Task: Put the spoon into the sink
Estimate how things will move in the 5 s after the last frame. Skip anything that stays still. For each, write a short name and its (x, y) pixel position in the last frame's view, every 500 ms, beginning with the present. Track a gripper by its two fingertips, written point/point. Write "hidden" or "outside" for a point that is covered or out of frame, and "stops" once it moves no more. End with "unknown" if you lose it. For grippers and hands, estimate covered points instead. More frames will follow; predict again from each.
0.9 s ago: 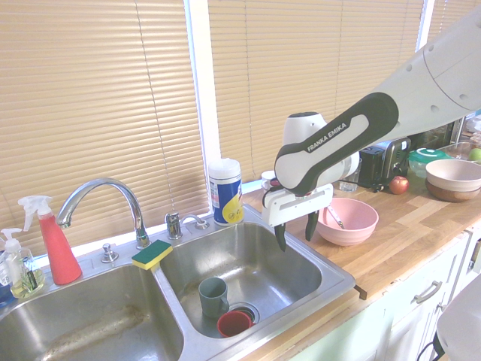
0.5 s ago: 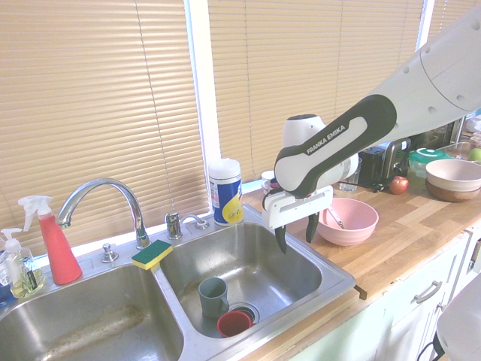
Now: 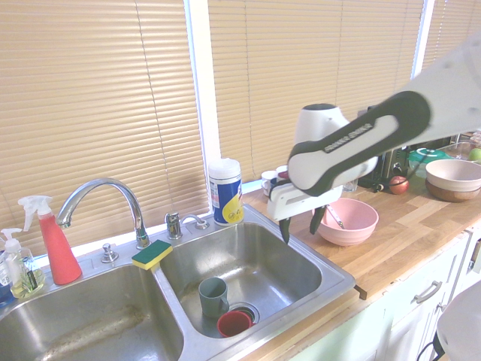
metal spoon: (339, 222) (339, 222) (339, 222) (339, 222) (339, 222) (339, 222) (338, 222) (338, 223) (339, 221) (344, 215) (341, 206)
robot gripper: (287, 244)/(312, 234) (311, 213)/(337, 209) (318, 209)/(343, 208) (324, 209)/(347, 208) (320, 217)/(343, 216) (320, 218)/(342, 217) (323, 219)/(338, 218) (325, 219)/(334, 219) (329, 216)/(334, 215) (335, 206)/(339, 205) (333, 191)/(338, 190)

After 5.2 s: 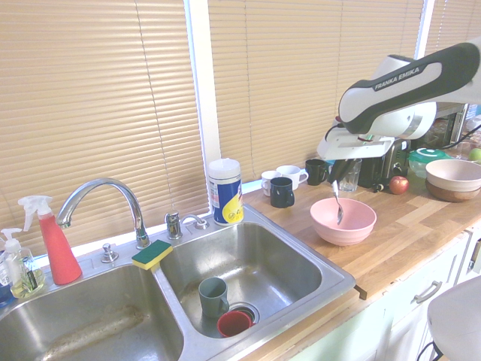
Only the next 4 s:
metal spoon: (337, 202) (330, 204) (300, 232) (269, 262) (269, 279) (270, 292) (267, 297) (263, 301) (258, 308)
robot gripper: (330, 183)/(334, 183) (321, 183)/(326, 182) (291, 215)/(295, 213) (259, 249)/(263, 247) (259, 267)/(263, 265) (258, 282)/(262, 280) (254, 288)/(258, 286) (252, 286)/(258, 283) (251, 284)/(260, 278)

